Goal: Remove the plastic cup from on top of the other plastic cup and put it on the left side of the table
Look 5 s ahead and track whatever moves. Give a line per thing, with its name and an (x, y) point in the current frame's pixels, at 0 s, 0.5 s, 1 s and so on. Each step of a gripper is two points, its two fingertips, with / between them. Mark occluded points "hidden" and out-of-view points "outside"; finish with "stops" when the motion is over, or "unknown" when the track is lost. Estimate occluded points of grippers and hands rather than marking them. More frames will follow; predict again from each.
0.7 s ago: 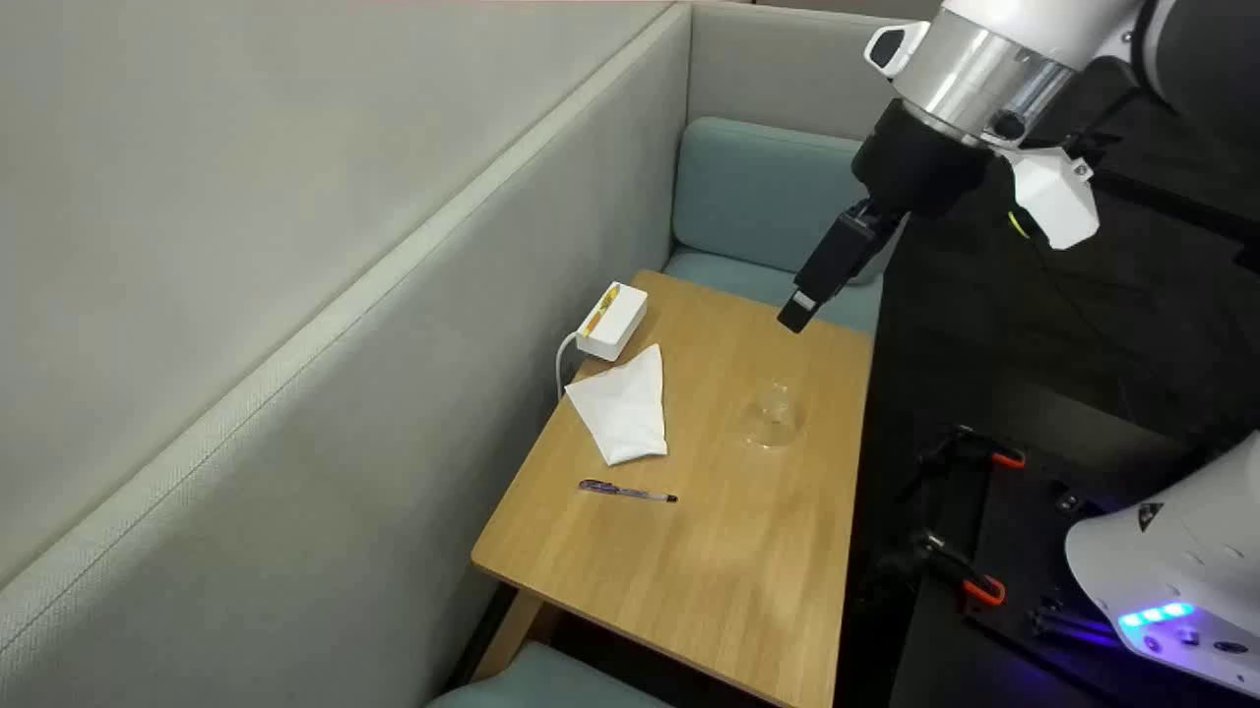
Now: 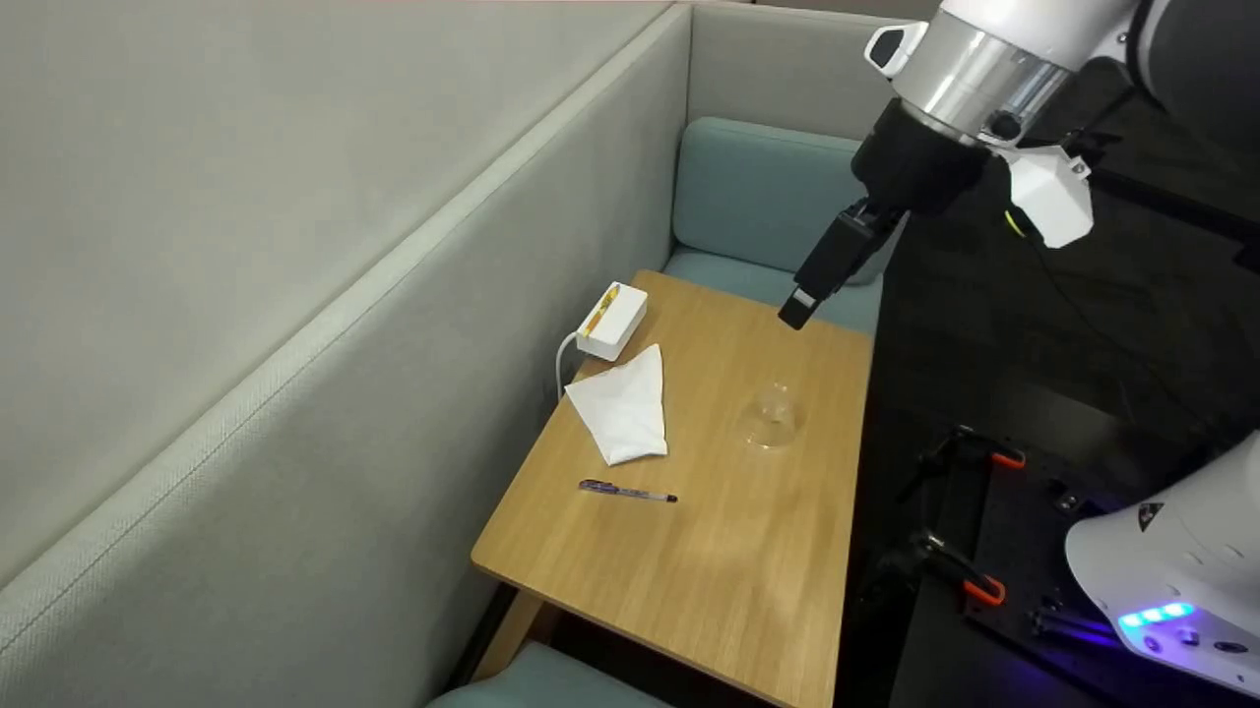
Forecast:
gripper: (822, 284)/(789, 317) (837, 303)/(799, 335) (839, 350)/(797, 378) (839, 363)/(797, 389) (837, 364)/(794, 391) (825, 371)/(782, 396) (806, 377)/(763, 401) (798, 391)/(754, 412) (788, 396)/(756, 411) (785, 393)/(754, 407) (783, 381)/(750, 395)

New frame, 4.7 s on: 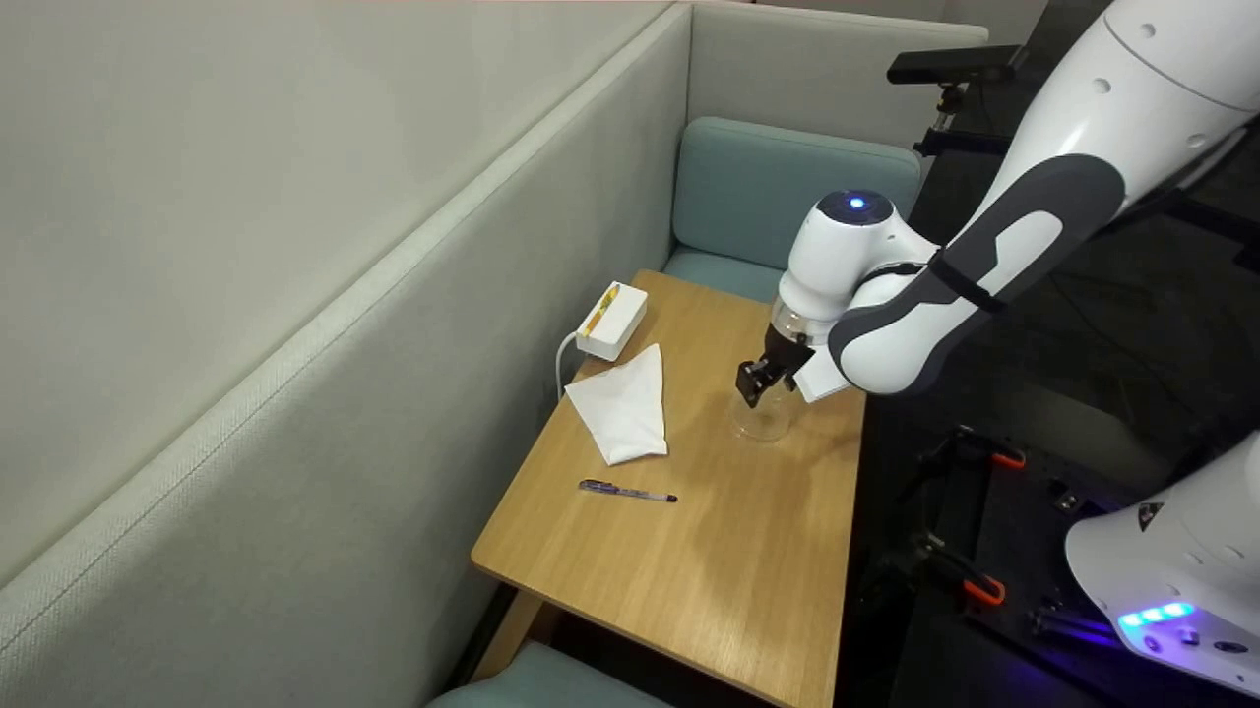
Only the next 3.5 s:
clear plastic cup: (768, 401) (778, 378) (787, 355) (777, 389) (752, 464) (734, 534) (721, 527) (721, 527)
gripper: (785, 386)/(751, 401) (783, 377)/(750, 390) (808, 344)/(777, 358) (799, 331)/(770, 349) (771, 429)/(748, 459) (744, 494)/(728, 530) (733, 494)/(715, 536) (753, 452)/(728, 504)

